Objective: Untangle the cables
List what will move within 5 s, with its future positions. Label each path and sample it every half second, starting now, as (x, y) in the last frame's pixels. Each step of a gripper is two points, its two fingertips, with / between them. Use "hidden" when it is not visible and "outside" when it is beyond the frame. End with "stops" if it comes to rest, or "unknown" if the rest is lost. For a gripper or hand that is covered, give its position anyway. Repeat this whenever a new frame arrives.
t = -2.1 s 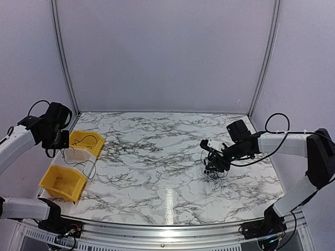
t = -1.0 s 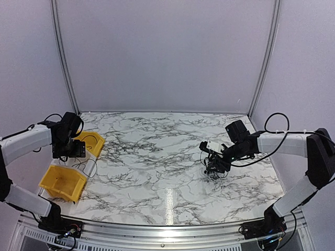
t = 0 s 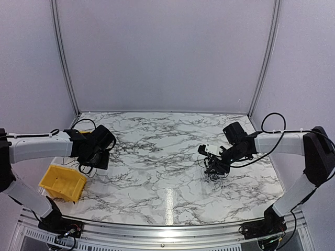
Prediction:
thin black cable: (81, 165) (81, 165) (79, 164) (73, 162) (73, 162) (73, 162) (73, 162) (73, 162) (73, 162) (73, 162) hidden
thin black cable: (211, 168) (211, 168) (211, 169) (211, 169) (211, 169) (212, 169) (212, 168) (213, 168) (213, 168) (208, 163) (194, 151)
thick flat black cable: (211, 171) (211, 171) (211, 172) (211, 173) (211, 173) (211, 172) (211, 170) (211, 170) (211, 169) (206, 167) (189, 162)
thin black cable: (216, 172) (216, 172) (216, 172) (216, 172) (216, 172) (216, 172) (216, 172) (217, 171) (217, 170) (211, 168) (192, 162)
thin white cable: (215, 177) (215, 177) (215, 178) (215, 178) (215, 178) (215, 178) (215, 177) (215, 175) (215, 175) (209, 172) (191, 163)
robot's left gripper: (94, 161)/(105, 163) (93, 170)/(100, 172) (95, 165)/(95, 165) (77, 153)/(77, 153) (72, 156)/(82, 157) (62, 134)/(84, 137) (97, 112)/(120, 120) (123, 122)/(143, 130) (157, 145)/(168, 151) (163, 149)/(172, 157) (174, 153)/(180, 163)
robot's right gripper: (207, 172)/(210, 163) (207, 173)/(209, 165) (207, 173)/(209, 165) (207, 174)/(209, 166) (207, 174)/(209, 166) (207, 175)/(209, 166) (208, 169)/(211, 160) (205, 161)/(208, 153) (197, 165)/(200, 159) (196, 158)/(196, 158) (198, 127)/(198, 127)

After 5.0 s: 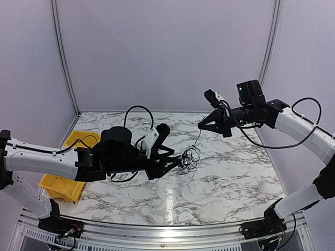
thin black cable: (193, 150) (199, 160) (195, 169) (191, 180) (188, 187) (188, 187) (189, 187) (190, 184) (186, 178) (187, 177) (180, 175)
thick flat black cable: (188, 162) (194, 170) (193, 173) (193, 180) (191, 184) (191, 185) (191, 185) (192, 185) (187, 184) (189, 183) (185, 183)
thin black cable: (190, 162) (199, 171) (198, 174) (200, 181) (200, 184) (200, 184) (200, 184) (200, 183) (197, 182) stops
thin white cable: (189, 163) (201, 173) (203, 174) (204, 180) (205, 183) (205, 183) (205, 182) (205, 182) (204, 181) stops
robot's left gripper: (174, 153)/(180, 162) (196, 152)/(202, 158) (208, 147)/(208, 148) (186, 157)/(186, 157) (163, 169)/(171, 170) (134, 182)/(141, 182) (128, 178)/(136, 177) (139, 176)/(146, 179) (168, 171)/(177, 180) (184, 164)/(185, 165) (169, 166)/(169, 166)
robot's right gripper: (199, 127)/(199, 126) (202, 133)/(202, 133) (205, 133)/(205, 133) (201, 166)/(202, 153) (199, 169)/(199, 159) (183, 196)/(180, 182) (171, 213)/(168, 205) (163, 188)/(163, 188) (166, 161)/(166, 160) (172, 156)/(172, 156) (186, 175)/(184, 157)

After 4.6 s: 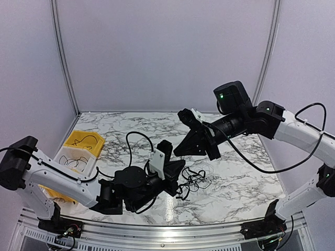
thin black cable: (187, 176) (178, 175) (166, 171) (125, 135) (83, 99) (67, 111) (51, 125) (49, 139) (69, 129) (90, 130) (77, 140)
thick flat black cable: (189, 183) (184, 183) (179, 183) (170, 173) (162, 162) (175, 163) (188, 164) (187, 163) (185, 166) stops
thin black cable: (199, 181) (196, 183) (194, 184) (192, 180) (191, 177) (197, 179) (203, 180) stops
thin white cable: (204, 180) (202, 181) (199, 182) (197, 181) (194, 179) (198, 178) (201, 177) stops
robot's left gripper: (184, 162)/(184, 163) (161, 161)/(161, 161) (150, 159)/(150, 159) (108, 123)/(108, 123) (44, 55)/(44, 55) (28, 31)/(28, 31) (35, 92)/(35, 92) (32, 112)/(32, 112) (53, 94)/(53, 94) (85, 101)/(85, 101) (60, 117)/(60, 117)
robot's right gripper: (175, 154)/(175, 153) (189, 192)/(187, 174) (171, 189)/(171, 180) (177, 183)/(177, 179) (180, 177)/(180, 177) (189, 171)/(189, 170) (190, 172)/(191, 167) (189, 174)/(191, 168) (187, 176)/(188, 169) stops

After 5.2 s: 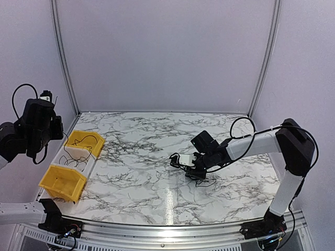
thin black cable: (72, 144) (59, 149) (52, 151) (57, 166) (63, 176) (67, 179) (67, 180) (63, 181) (63, 181) (63, 179) (62, 178)
robot's left gripper: (55, 121)/(55, 121) (44, 125)/(44, 125) (37, 126)/(37, 126) (41, 141)/(41, 141) (51, 149)/(51, 149) (56, 151)/(56, 151) (47, 158)/(47, 158) (42, 167)/(52, 161) (40, 159)/(57, 150) (46, 159)/(61, 156) (61, 152)/(75, 155)

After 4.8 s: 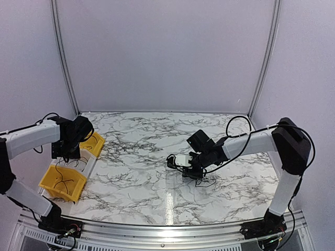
thin black cable: (62, 178) (62, 178) (62, 178) (62, 178) (62, 178) (65, 179) (68, 182) (68, 185) (66, 185) (64, 184) (63, 183)
thick flat black cable: (182, 166) (182, 167) (181, 168) (180, 169) (180, 170) (180, 170) (180, 170) (180, 170) (180, 170) (183, 164) (189, 153)
robot's left gripper: (56, 154)/(70, 155) (61, 146)/(74, 149) (62, 144)/(74, 148) (53, 162)/(64, 165) (55, 160)/(60, 162) (55, 152)/(55, 152) (60, 168)/(60, 168) (59, 173)/(59, 173) (50, 179)/(56, 173) (45, 151)/(62, 138) (94, 114)/(116, 114)
robot's right gripper: (184, 177)/(184, 169) (184, 178)/(184, 171) (184, 179)/(184, 172) (182, 182)/(182, 174) (182, 182)/(182, 175) (182, 182)/(182, 174) (182, 182)/(182, 175) (181, 183)/(181, 175) (181, 183)/(181, 175) (182, 183)/(181, 175) (193, 164)/(195, 153)

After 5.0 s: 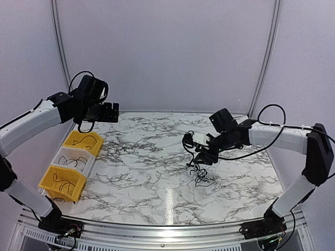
thick flat black cable: (191, 152) (198, 154) (202, 145) (204, 132) (199, 139) (192, 146) (167, 156) (157, 159) (141, 135) (119, 94) (85, 70)
thin black cable: (202, 178) (202, 178) (201, 173) (198, 166) (197, 172) (196, 178) (182, 176) (177, 176) (171, 177) (180, 172) (191, 160)
thin white cable: (203, 176) (204, 176) (204, 174) (203, 171) (202, 174) (201, 177) (190, 177) (186, 177) (184, 175) (190, 172) (203, 166)
robot's left gripper: (97, 113)/(118, 114) (129, 100)/(151, 106) (153, 133)/(166, 140) (183, 135)/(193, 144) (203, 129)/(207, 132) (182, 137)/(182, 137) (151, 149)/(152, 149) (145, 155)/(145, 155) (124, 118)/(124, 118) (81, 47)/(82, 47) (73, 32)/(73, 32)
robot's right gripper: (194, 162)/(196, 151) (211, 161)/(214, 151) (216, 151)/(218, 141) (214, 136)/(216, 124) (215, 148)/(217, 137) (218, 161)/(220, 149) (205, 170)/(207, 156) (182, 177)/(183, 164) (183, 175)/(183, 170) (186, 171)/(187, 168) (199, 160)/(200, 159)

